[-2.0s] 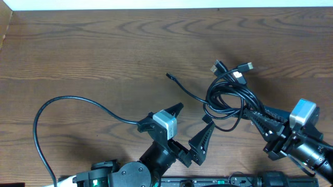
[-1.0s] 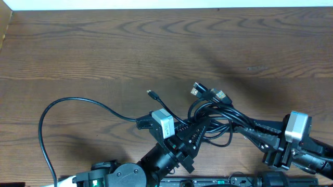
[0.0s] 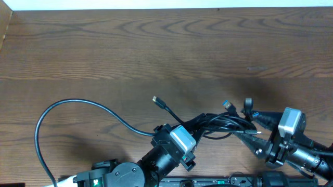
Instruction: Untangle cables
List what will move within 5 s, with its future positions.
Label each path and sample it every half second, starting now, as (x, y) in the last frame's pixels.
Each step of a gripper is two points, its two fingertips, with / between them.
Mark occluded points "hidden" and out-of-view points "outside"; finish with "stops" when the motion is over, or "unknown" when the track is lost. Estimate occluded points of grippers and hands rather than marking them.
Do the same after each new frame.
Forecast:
tangled black USB cables: (223, 122) (224, 119) (229, 111) (237, 98) (234, 103) (228, 114) (224, 122) (223, 124) (222, 124) (218, 122) (203, 117)
robot's left gripper: (207, 118)/(210, 120) (205, 116)/(207, 119) (189, 107)/(201, 116) (181, 104)/(197, 114) (193, 113)/(211, 132) (207, 126)/(216, 151) (213, 129)/(214, 146) (218, 134)/(217, 147) (225, 143)/(224, 145) (226, 142)/(227, 145) (209, 129)/(211, 132)
robot's right gripper: (235, 126)/(240, 115) (239, 118)/(239, 117) (249, 104)/(249, 103) (254, 98)/(255, 98) (253, 100)/(253, 99) (242, 115)/(243, 114) (237, 126)/(237, 126) (237, 127)/(237, 127) (236, 128)/(237, 127) (233, 127)/(248, 115) (228, 139)/(242, 118)

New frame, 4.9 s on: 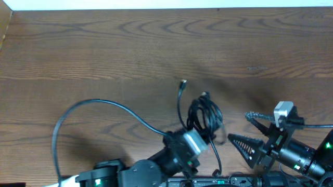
tangled black USB cables: (204, 117) (201, 117) (212, 120) (222, 124) (226, 125) (227, 126) (228, 127) (228, 129) (226, 132) (219, 137) (204, 118)
robot's left gripper: (211, 132)/(213, 134) (209, 127)/(211, 128) (234, 135)/(235, 137) (232, 137)/(234, 139) (232, 139)/(234, 141) (234, 141)/(236, 143) (239, 148)/(240, 150) (241, 157)/(242, 160) (224, 154)/(225, 157) (221, 155)/(222, 158) (210, 132)/(211, 134)
robot's right gripper: (229, 136)/(244, 117) (227, 144)/(241, 120) (226, 147)/(241, 119) (229, 141)/(246, 115) (229, 141)/(246, 114) (228, 143)/(243, 115) (234, 127)/(253, 106) (241, 116)/(264, 101) (233, 128)/(255, 107) (227, 143)/(243, 114) (228, 137)/(248, 110)

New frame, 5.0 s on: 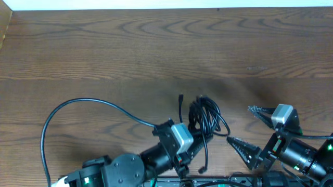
tangled black USB cables: (204, 118) (186, 94) (199, 99) (207, 98) (217, 103) (221, 99) (225, 94) (226, 94) (226, 92) (224, 95) (228, 89)
robot's left gripper: (210, 132)/(211, 134) (189, 105)/(190, 107) (198, 109)/(198, 111) (203, 111)/(203, 114) (214, 117)/(214, 119) (220, 117)/(219, 119) (225, 110)/(225, 113) (224, 96)/(226, 123) (218, 91)/(222, 113) (222, 94)/(228, 112) (228, 98)/(228, 100)
robot's right gripper: (228, 137)/(248, 110) (230, 128)/(251, 104) (227, 115)/(242, 94) (232, 107)/(238, 97) (233, 107)/(236, 100) (232, 104)/(235, 99) (233, 97)/(233, 97) stops

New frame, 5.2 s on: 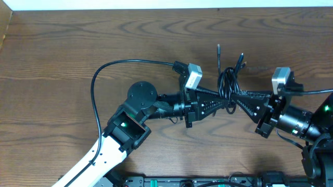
tangled black USB cables: (229, 87) (216, 86) (210, 86) (216, 87) (217, 89) (215, 88) (216, 87) (212, 89) stops
robot's left gripper: (227, 98)/(227, 99) (209, 95)/(210, 95) (205, 93)/(206, 94) (217, 99)/(217, 101) (222, 105)/(222, 106) (216, 98)/(218, 102) (215, 93)/(220, 101) (221, 98)/(226, 106) (222, 101)/(223, 102) stops
robot's right gripper: (233, 95)/(233, 95) (242, 85)/(242, 85) (228, 102)/(247, 86) (226, 97)/(230, 90) (222, 95)/(222, 95) (220, 94)/(220, 94) (220, 92)/(220, 92) (215, 92)/(215, 92) (218, 89)/(218, 89) (220, 92)/(220, 92) (216, 99)/(221, 89)

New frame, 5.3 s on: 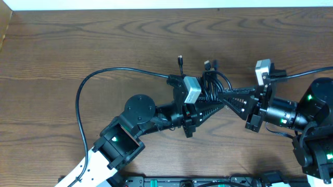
tangled black USB cables: (211, 88) (211, 89) (213, 88) (217, 86) (223, 85) (222, 85) (219, 86) (218, 87) (219, 87) (222, 91) (223, 92)
robot's left gripper: (223, 102)/(224, 104) (222, 98)/(229, 115) (210, 86)/(229, 112) (198, 79)/(222, 100) (189, 79)/(215, 94) (192, 82)/(216, 99) (203, 92)/(222, 115) (214, 98)/(218, 104) (216, 99)/(218, 101) (217, 105)/(218, 107) (216, 107)/(217, 109)
robot's right gripper: (218, 95)/(218, 95) (218, 94)/(218, 94) (219, 91)/(219, 91) (219, 90)/(219, 90) (219, 89)/(219, 89) (219, 85)/(219, 85) (219, 84)/(219, 84) (218, 87)/(218, 87) (219, 88)/(219, 88) (229, 87)/(244, 70) (235, 87)/(249, 73)

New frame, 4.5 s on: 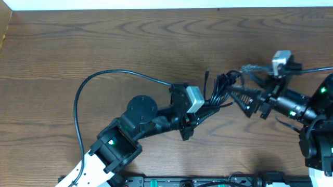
tangled black USB cables: (222, 91) (223, 92) (222, 94) (221, 96) (220, 98) (219, 93) (214, 85) (210, 80) (214, 89) (218, 91) (216, 94)
robot's left gripper: (217, 105)/(218, 107) (216, 107)/(217, 109) (215, 105)/(216, 107) (219, 105)/(219, 107) (216, 93)/(217, 96) (214, 88)/(215, 89) (207, 71)/(208, 72) (202, 65)/(203, 66) (209, 84)/(209, 85) (216, 86)/(217, 87) (213, 89)/(214, 90)
robot's right gripper: (229, 87)/(244, 70) (235, 87)/(249, 73) (234, 89)/(245, 76) (235, 90)/(248, 84) (236, 92)/(251, 89) (233, 94)/(246, 89) (228, 99)/(239, 92) (227, 99)/(238, 92) (228, 88)/(240, 79) (227, 94)/(238, 87) (227, 94)/(237, 86)

